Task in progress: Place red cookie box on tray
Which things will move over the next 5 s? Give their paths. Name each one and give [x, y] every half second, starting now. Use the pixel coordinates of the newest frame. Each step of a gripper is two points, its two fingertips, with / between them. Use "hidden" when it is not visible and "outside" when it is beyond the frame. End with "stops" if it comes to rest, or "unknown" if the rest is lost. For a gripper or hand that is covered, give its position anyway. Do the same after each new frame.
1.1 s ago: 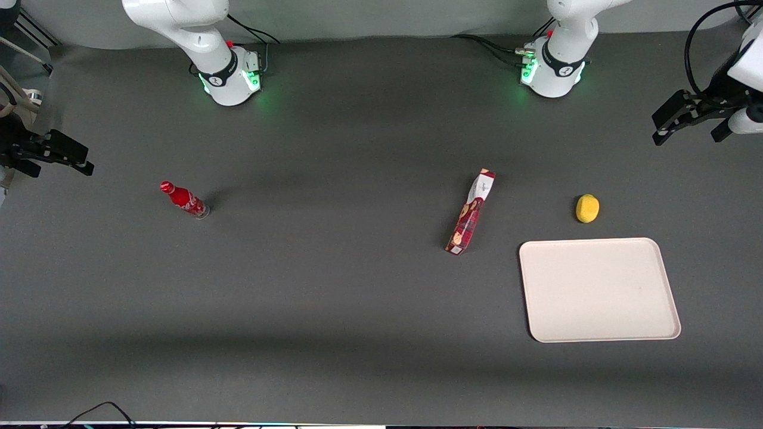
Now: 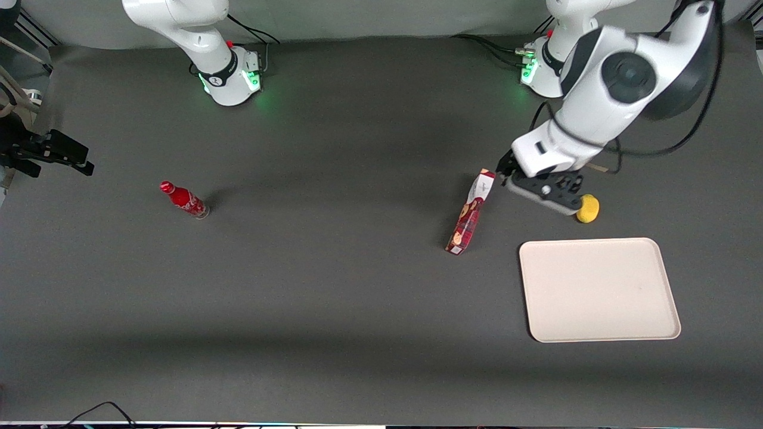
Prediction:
red cookie box: [471, 211] [471, 211] [471, 211] [471, 211] [472, 212] [479, 216] [496, 222] [556, 232] [666, 254] [699, 278] [668, 286]
gripper: [504, 184]/[543, 200] [473, 201]/[506, 218] [460, 201]/[489, 217] [460, 207]/[488, 223] [462, 212]/[481, 223] [470, 217]/[474, 218] [491, 227]/[494, 228] [550, 238]/[554, 238] [669, 256]/[674, 256] [696, 288]/[700, 287] [659, 290]/[662, 290]

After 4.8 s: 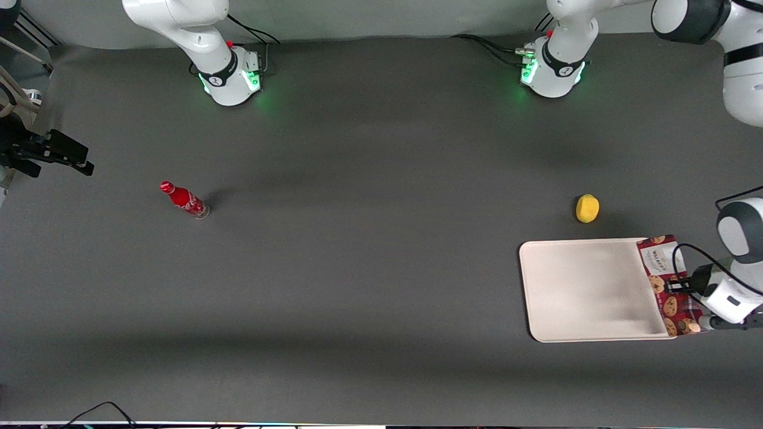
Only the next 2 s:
gripper: [667, 289]/[670, 289] [659, 288]/[662, 288] [662, 296]/[686, 295] [681, 289]/[722, 288] [672, 230]/[720, 224]

